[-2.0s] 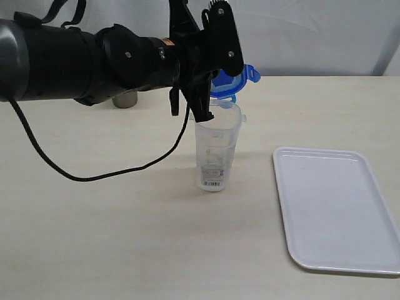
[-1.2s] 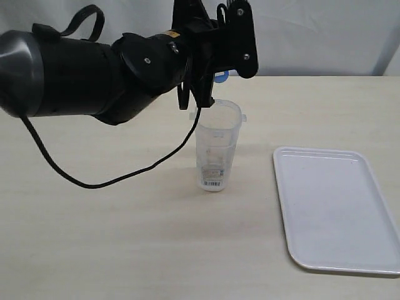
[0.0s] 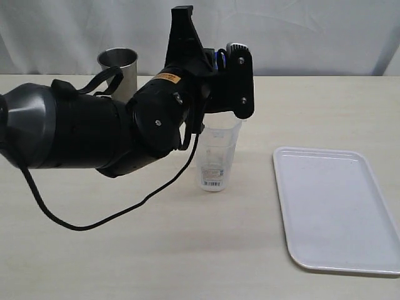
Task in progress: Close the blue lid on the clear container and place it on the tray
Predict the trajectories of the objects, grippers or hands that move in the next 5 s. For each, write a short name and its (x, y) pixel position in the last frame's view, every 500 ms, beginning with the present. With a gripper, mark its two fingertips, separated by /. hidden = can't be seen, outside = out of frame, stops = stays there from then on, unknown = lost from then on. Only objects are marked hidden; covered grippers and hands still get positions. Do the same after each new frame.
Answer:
blue lid: (214, 75) (218, 78) (222, 80) (224, 81) (226, 82) (226, 84) (225, 88) (225, 91) (223, 91) (222, 89) (226, 89)
robot's left gripper: (212, 52)/(213, 58) (226, 55)/(227, 62) (226, 55)/(227, 62) (231, 60)/(231, 66) (234, 61)/(234, 67) (228, 62)/(228, 68) (221, 71)/(221, 77) (227, 72)/(227, 78) (227, 72)/(227, 78) (224, 67)/(224, 73) (230, 66)/(230, 72)

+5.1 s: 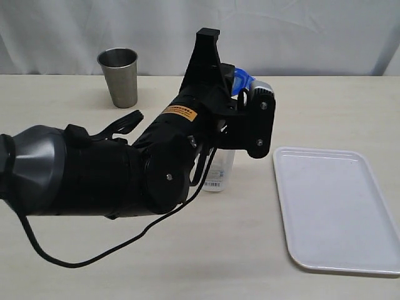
blue lid: (227, 89) (225, 100) (223, 107) (221, 103) (219, 104) (222, 105) (221, 105) (220, 106) (220, 107) (219, 108) (218, 110)
robot's left gripper: (230, 66)/(230, 72) (226, 80)/(226, 86) (226, 99)/(226, 105) (229, 111)/(229, 117) (226, 109)/(226, 115) (235, 110)/(235, 116) (232, 110)/(232, 116) (237, 112)/(237, 118) (233, 114)/(234, 121) (236, 119)/(237, 125) (231, 117)/(231, 123)

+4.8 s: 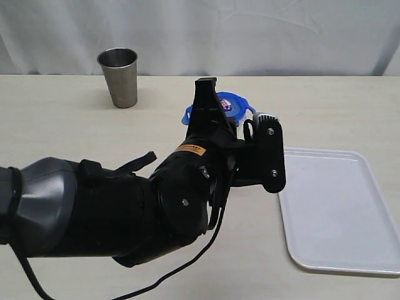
robot's left gripper: (233, 120)/(234, 126) (231, 121)/(232, 127) (228, 113)/(232, 138) (223, 111)/(230, 147) (225, 122)/(234, 159) (213, 94)/(230, 128) (200, 81)/(216, 99) (177, 97)/(178, 98) (177, 134)/(178, 136) (193, 140)/(194, 141) (193, 133)/(194, 135)

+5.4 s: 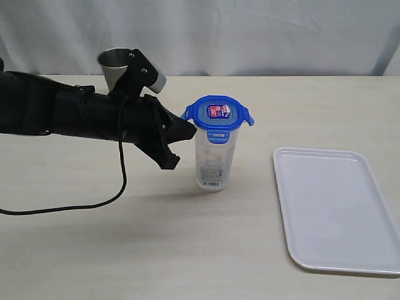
robot's left gripper: (194, 128)/(195, 130) (186, 138)/(187, 140) (111, 94)/(113, 95) (70, 42)/(72, 43) (125, 97)/(126, 98) (150, 151)/(156, 174) (179, 128)/(195, 171) (162, 126)/(186, 160) (181, 139)/(196, 181) (201, 146)/(211, 189) (216, 143)/(226, 187)

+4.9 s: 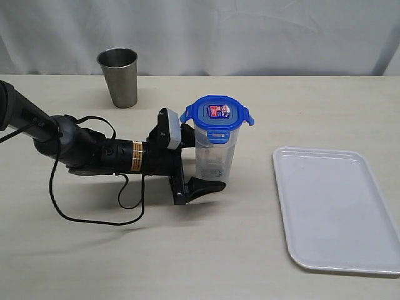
blue lid: (217, 115) (217, 115) (218, 116) (219, 118) (220, 119) (221, 119) (236, 121) (229, 118) (230, 121) (231, 123) (232, 124)
tall clear plastic container: (216, 147) (216, 147) (217, 149) (217, 151) (218, 152) (218, 152) (229, 154) (224, 152) (226, 155) stops
robot's left gripper: (216, 143)/(226, 187) (218, 146)/(231, 184) (218, 148)/(232, 181) (218, 147)/(232, 182) (223, 145)/(234, 182) (223, 146)/(235, 182) (237, 155)/(252, 195) (236, 148)/(250, 187) (235, 155)/(243, 198) (234, 159)/(241, 203) (233, 159)/(239, 203)

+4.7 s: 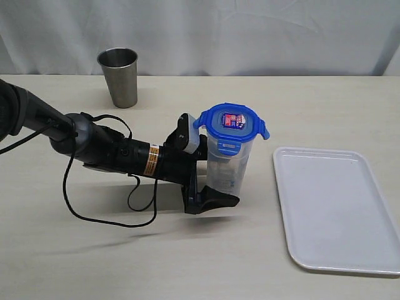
robot's right gripper: outside outside (353, 83)/(386, 91) (249, 120)/(270, 131) (247, 118)/(266, 128) (244, 118)/(262, 129) (257, 108)/(277, 115) (260, 121)/(281, 129) (250, 113)/(270, 124) (244, 117)/(260, 126) (249, 122)/(269, 132)

